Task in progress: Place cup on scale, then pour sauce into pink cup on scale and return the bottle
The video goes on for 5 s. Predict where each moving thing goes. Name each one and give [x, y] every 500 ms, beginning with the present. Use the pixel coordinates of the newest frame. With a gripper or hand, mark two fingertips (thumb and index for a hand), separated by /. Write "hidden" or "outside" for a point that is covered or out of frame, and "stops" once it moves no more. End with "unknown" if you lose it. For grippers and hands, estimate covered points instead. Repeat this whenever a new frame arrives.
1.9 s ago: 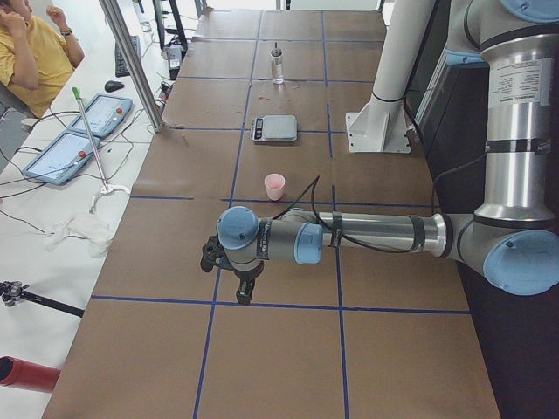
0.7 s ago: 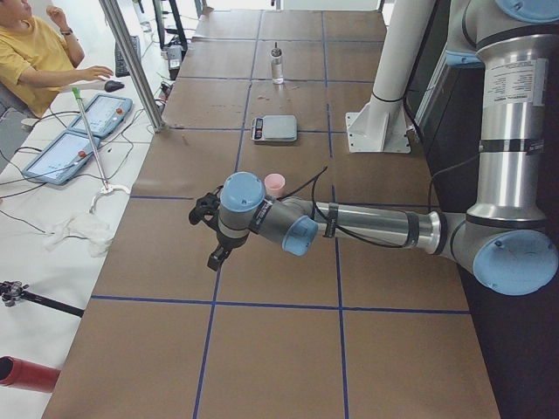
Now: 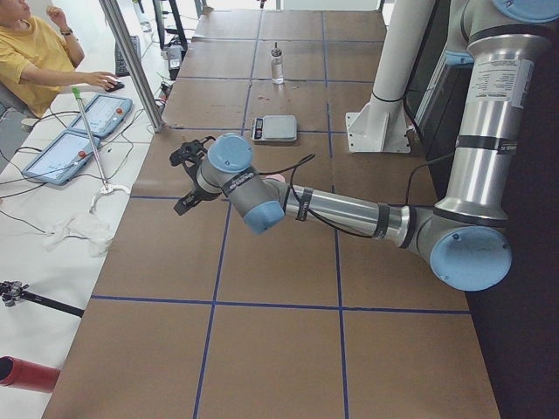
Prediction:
pink cup: [274, 186] [274, 186] [274, 186] [274, 186] [274, 186] [274, 186] [274, 186] [275, 163] [275, 139] [275, 119] [274, 117]
left gripper: [178, 215]/[180, 209] [209, 205]/[211, 200] [240, 195]/[243, 191] [252, 195]/[255, 192] [265, 195]/[267, 192] [271, 195]/[273, 191] [274, 194]/[276, 190] [275, 169]/[276, 166] [275, 144]/[277, 141] [275, 123]/[277, 120] [274, 120]/[276, 118]
hand on the left: [112, 86]/[119, 80] [112, 87]/[119, 82] [113, 88]/[120, 83] [112, 89]/[119, 83] [112, 89]/[119, 84] [111, 89]/[119, 84] [111, 90]/[119, 85] [102, 81]/[110, 76] [94, 72]/[100, 68] [89, 67]/[95, 63] [104, 82]/[111, 78]

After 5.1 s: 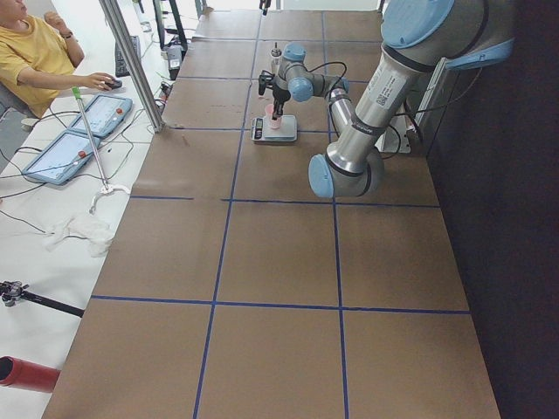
left gripper: [274, 120]/[276, 117] [272, 131]/[273, 128] [269, 143]/[271, 140] [238, 198]/[240, 193] [218, 250]/[221, 245] [226, 291]/[229, 285] stops
right gripper: [264, 16]/[266, 13] [264, 15]/[266, 13] [264, 15]/[266, 12] [265, 15]/[266, 13] [269, 18]/[269, 15] [278, 28]/[279, 23] [283, 39]/[283, 34] [288, 51]/[287, 44] [288, 62]/[286, 55] [285, 70]/[283, 62] [282, 71]/[280, 63]
hand on the left: [108, 86]/[116, 82] [87, 71]/[93, 70] [66, 55]/[70, 58] outside outside outside outside outside outside outside outside
hand on the right: [45, 19]/[45, 13] [45, 22]/[43, 18] [45, 25]/[41, 23] [41, 30]/[38, 34] [37, 34]/[35, 41] stops

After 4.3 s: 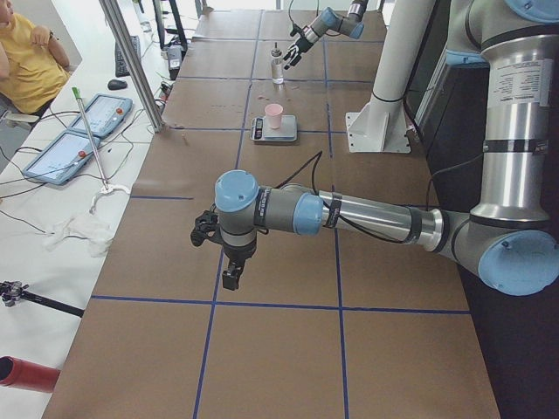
clear glass sauce bottle: [277, 65] [277, 65] [277, 65] [277, 65] [277, 65] [277, 65] [276, 65] [275, 65] [271, 64] [266, 63] [261, 63]
right gripper: [286, 69]/[284, 61] [283, 70]/[281, 63] [281, 72]/[279, 64] [278, 73]/[277, 66] [277, 72]/[276, 66] [276, 71]/[275, 66] [274, 71]/[273, 65] [273, 70]/[272, 65] [268, 70]/[268, 64] [263, 69]/[263, 64] [259, 69]/[259, 64]
hand on the left: outside outside outside [15, 21]/[19, 16] [44, 32]/[48, 31] [70, 41]/[75, 43] [79, 33]/[84, 35] [89, 26]/[94, 27] [107, 26]/[113, 28] [127, 28]/[133, 30] [148, 31]/[154, 32]
hand on the right: [34, 32]/[31, 40] [34, 33]/[31, 40] [34, 33]/[31, 41] [39, 32]/[37, 40] [75, 27]/[76, 29] [109, 23]/[113, 20] [128, 22]/[133, 21] [147, 22]/[153, 22] [149, 22]/[154, 23] stops

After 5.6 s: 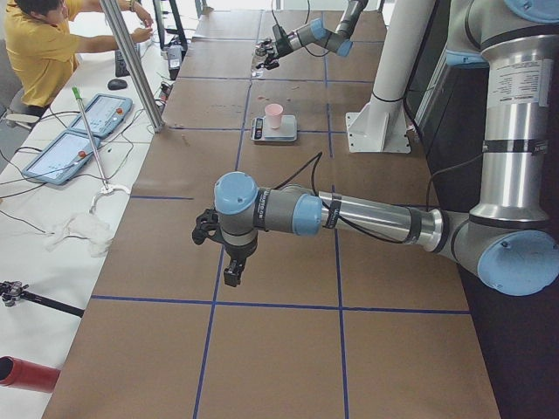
clear glass sauce bottle: [259, 62] [260, 65] [262, 69] [262, 72] [261, 74] [260, 76] [261, 77] stops
right gripper: [257, 68]/[257, 63] [259, 71]/[259, 64] [262, 74]/[261, 66] [262, 76]/[260, 68] stops
hand on the left: [147, 30]/[153, 31] [143, 25]/[149, 26] [139, 20]/[144, 21] [138, 20]/[143, 22] [137, 24]/[142, 25] [136, 27]/[142, 28] [117, 35]/[122, 37] [94, 45]/[99, 47] [72, 54]/[76, 57] [66, 58]/[72, 59] [60, 62]/[68, 61]
hand on the right: [145, 23]/[150, 26] [142, 21]/[148, 24] [140, 19]/[146, 22] [141, 19]/[147, 20] [143, 20]/[149, 19] [145, 22]/[151, 18] [124, 31]/[129, 30] [98, 42]/[103, 43] [73, 52]/[78, 57] [66, 55]/[73, 58] [59, 58]/[67, 59]

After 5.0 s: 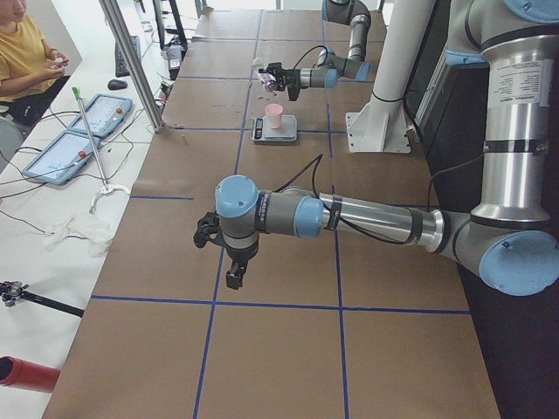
clear glass sauce bottle: [265, 77] [265, 76] [265, 76] [265, 77] [266, 76] [268, 72] [270, 68] [272, 63] [274, 62] [276, 65] [277, 67]
right gripper: [263, 80]/[262, 71] [263, 80]/[262, 70] [263, 80]/[261, 70] [264, 82]/[262, 73] [265, 81]/[264, 73] [266, 78]/[266, 70] [266, 74]/[267, 68] [269, 68]/[269, 63] [271, 67]/[271, 62] [272, 70]/[272, 65] [273, 73]/[273, 67]
hand on the left: [60, 62]/[68, 61] [57, 62]/[64, 61] [54, 61]/[60, 61] [55, 65]/[62, 67] [56, 69]/[62, 72] [54, 72]/[60, 76] [52, 74]/[58, 79] [46, 70]/[51, 75] stops
hand on the right: [59, 58]/[67, 59] [57, 57]/[65, 59] [55, 56]/[62, 59] [55, 61]/[63, 65] [54, 66]/[62, 71] [52, 69]/[59, 73] [50, 72]/[56, 76] outside outside outside outside

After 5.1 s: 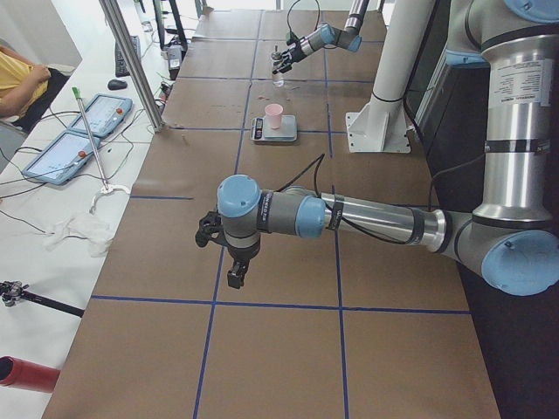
right gripper: [273, 73]/[273, 67] [274, 74]/[274, 68] [274, 75]/[274, 69] [277, 76]/[276, 68] [283, 77]/[281, 67] [293, 76]/[290, 66] [291, 62]/[287, 52] [288, 47]/[283, 36] [287, 32]/[282, 22] [288, 19]/[285, 11] [288, 9]/[286, 3]
hand on the left: [46, 69]/[51, 75] [50, 72]/[55, 78] [54, 75]/[59, 80] [58, 83]/[63, 88] [51, 79]/[56, 81] [17, 51]/[24, 46] [18, 48]/[25, 42] [24, 50]/[31, 44] [26, 50]/[33, 43] [23, 48]/[30, 41] [22, 46]/[29, 39]
hand on the right: outside outside outside [55, 76]/[62, 79] [61, 78]/[68, 81] [63, 78]/[69, 80] [64, 77]/[69, 80] [64, 77]/[69, 80] [66, 76]/[69, 79] stops

